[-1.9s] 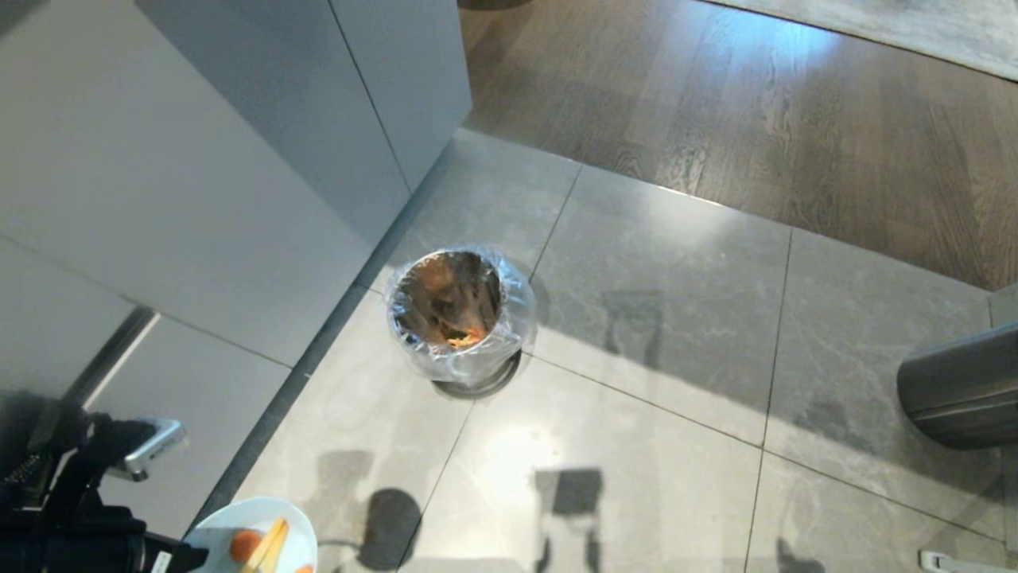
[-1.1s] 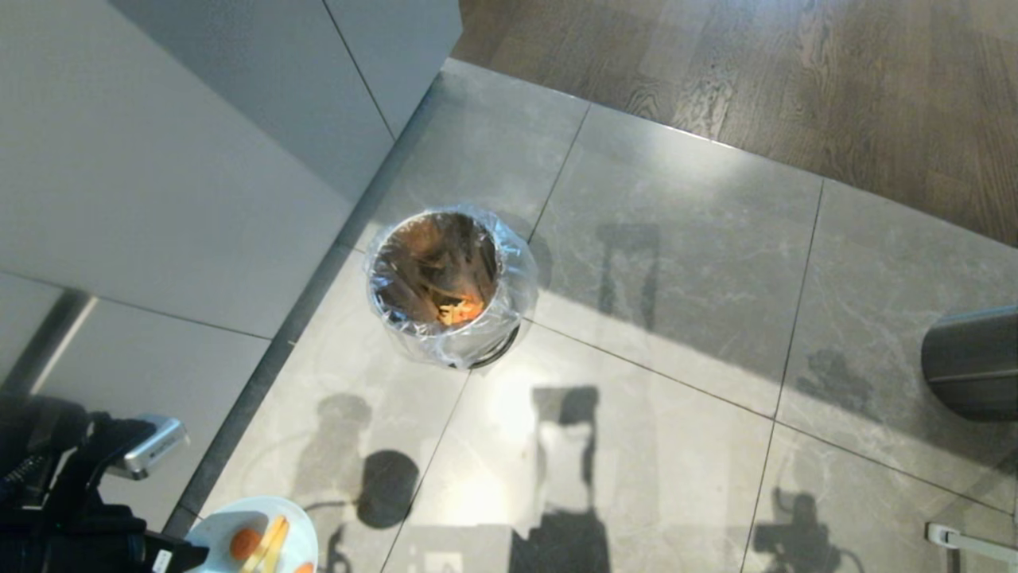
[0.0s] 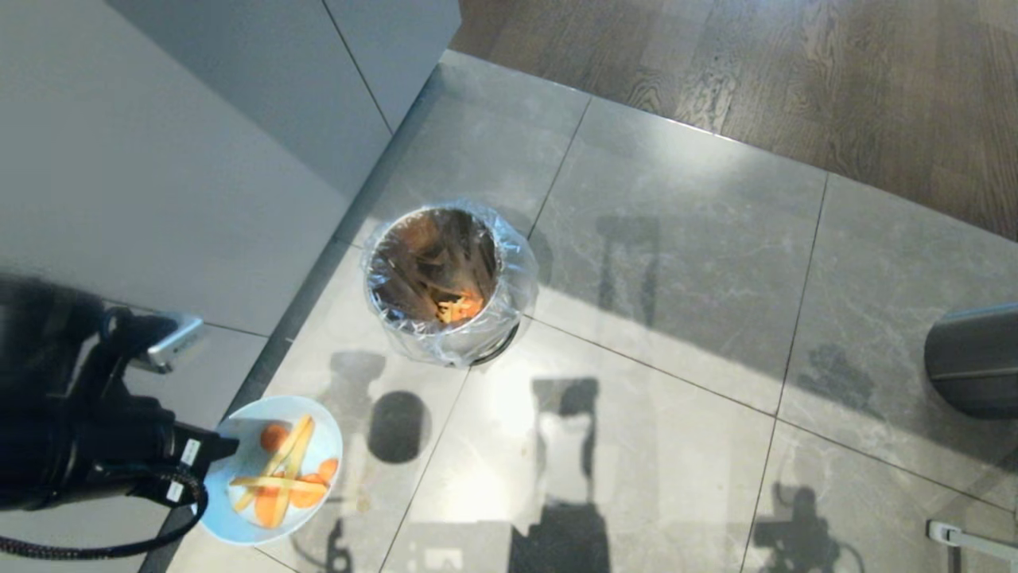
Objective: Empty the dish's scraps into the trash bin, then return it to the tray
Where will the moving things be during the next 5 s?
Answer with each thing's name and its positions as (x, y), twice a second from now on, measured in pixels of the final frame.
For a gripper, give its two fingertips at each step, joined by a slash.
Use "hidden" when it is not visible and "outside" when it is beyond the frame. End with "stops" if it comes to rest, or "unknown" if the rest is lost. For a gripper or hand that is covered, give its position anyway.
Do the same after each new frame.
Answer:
light blue bowl: (269, 471) (309, 381) (349, 301) (379, 254) (413, 227) (434, 223) (434, 212) (424, 197) (414, 192) stops
orange and yellow food scraps: (283, 473) (319, 384) (358, 305) (386, 255) (419, 224) (441, 223) (443, 217) (433, 203) (421, 200) (425, 203) (423, 220)
robot's left gripper: (228, 453)/(230, 454) (274, 362)/(276, 363) (333, 268)/(335, 269) (350, 223)/(351, 224) (388, 181)/(390, 182) (426, 169)/(427, 171) (425, 177)/(426, 179) (406, 152)/(407, 154) (387, 164)/(388, 166) (412, 160)/(413, 162) (425, 161)/(425, 163)

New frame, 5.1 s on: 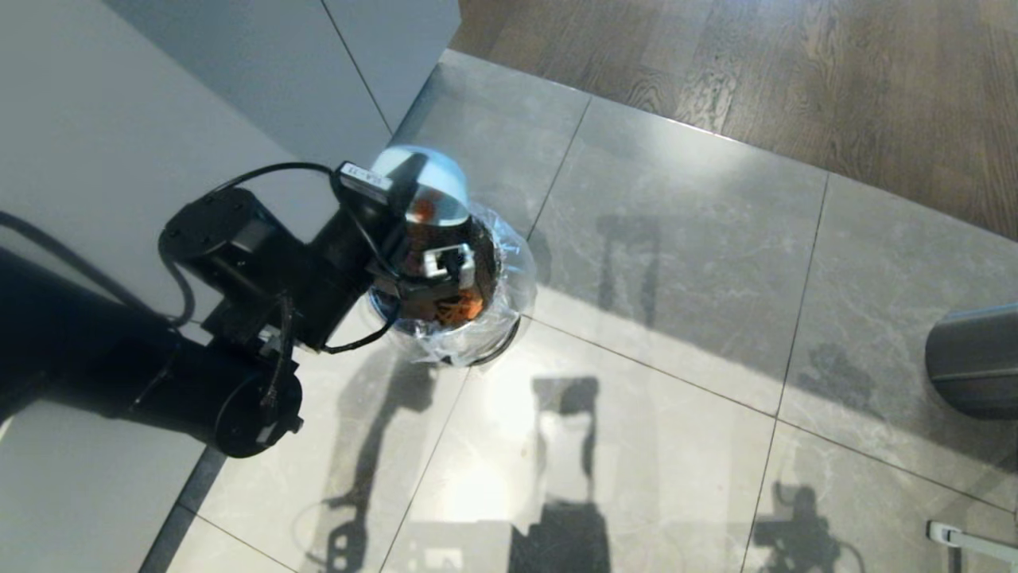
light blue bowl: (418, 188) (418, 185) (417, 183) (389, 127) (359, 83) (342, 75) (325, 67) (311, 145) (298, 280) (284, 414) (223, 503)
orange and yellow food scraps: (423, 223) (433, 248) (442, 274) (455, 300) stops
robot's left gripper: (428, 160)/(429, 162) (442, 160)/(442, 162) (434, 159)/(434, 161) (403, 95)/(403, 97) (367, 44)/(368, 46) (325, 11)/(327, 15) outside (256, 73)/(259, 77) (187, 194)/(190, 197) (239, 378)/(242, 379) (165, 469)/(168, 470)

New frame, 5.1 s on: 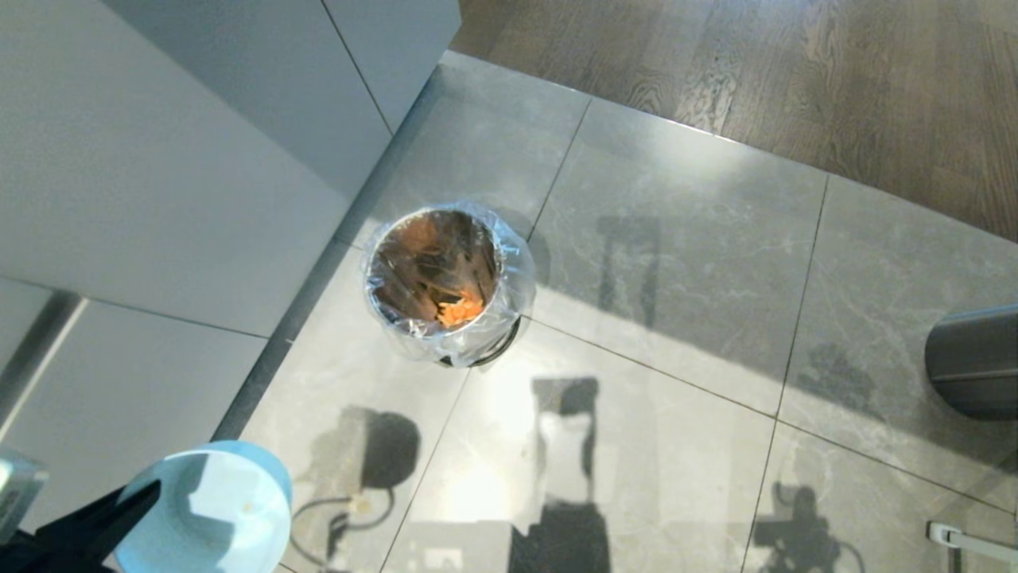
light blue bowl: (204, 522) (156, 571) (157, 571) (149, 571) (143, 571) stops
orange and yellow food scraps: (458, 307) (458, 307) (458, 307) (458, 307) (458, 307) (458, 307) (458, 307) (458, 307) (460, 316) (463, 327) (467, 345)
robot's left gripper: (146, 495)/(149, 496) outside outside outside stops

